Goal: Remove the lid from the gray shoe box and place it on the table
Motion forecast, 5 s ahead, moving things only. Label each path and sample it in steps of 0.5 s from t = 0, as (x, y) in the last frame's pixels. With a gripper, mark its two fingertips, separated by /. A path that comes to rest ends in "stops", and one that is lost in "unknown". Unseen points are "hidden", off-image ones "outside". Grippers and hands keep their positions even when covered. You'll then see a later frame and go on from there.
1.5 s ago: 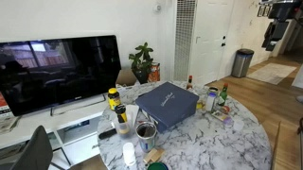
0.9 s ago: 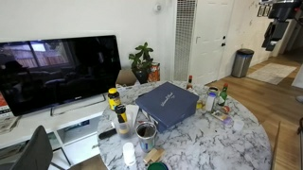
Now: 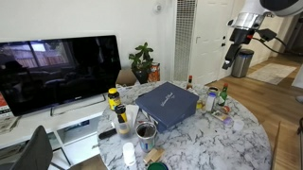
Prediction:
blue-gray shoe box lid: (168, 101) (168, 101) (168, 101) (168, 101) (168, 101) (168, 101) (168, 101) (168, 101) (168, 100) (170, 100) (174, 97)
gripper: (228, 67)/(225, 69) (224, 73)/(220, 76) (221, 79)/(215, 80) (207, 83)/(202, 81) (193, 85)/(188, 84) (185, 87)/(180, 86) (183, 90)/(178, 88) (183, 89)/(178, 87) (183, 94)/(178, 91) (183, 93)/(180, 92) (186, 89)/(186, 89)

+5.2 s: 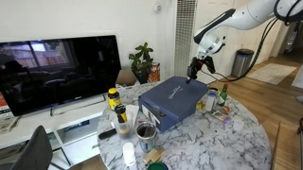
blue-gray shoe box lid: (176, 94) (183, 86) (192, 93) (201, 101) (214, 100) (231, 93) (236, 96) (236, 99) (233, 104) (230, 112) (223, 116)
gripper: (188, 85)/(188, 84) (196, 72)/(196, 72) (205, 71)/(204, 71) (209, 81)/(208, 81) (219, 78)/(219, 79) (236, 75)/(235, 76) (238, 77)/(238, 78) (238, 82)/(238, 83) (236, 90)/(235, 91) (230, 98)/(229, 100) (223, 101)/(217, 112)

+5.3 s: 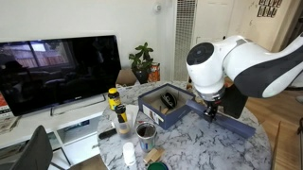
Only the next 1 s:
blue-gray shoe box lid: (219, 119) (212, 143) (212, 143)
gripper: (221, 103)/(213, 118) (214, 107)/(206, 122) (211, 100)/(204, 112)

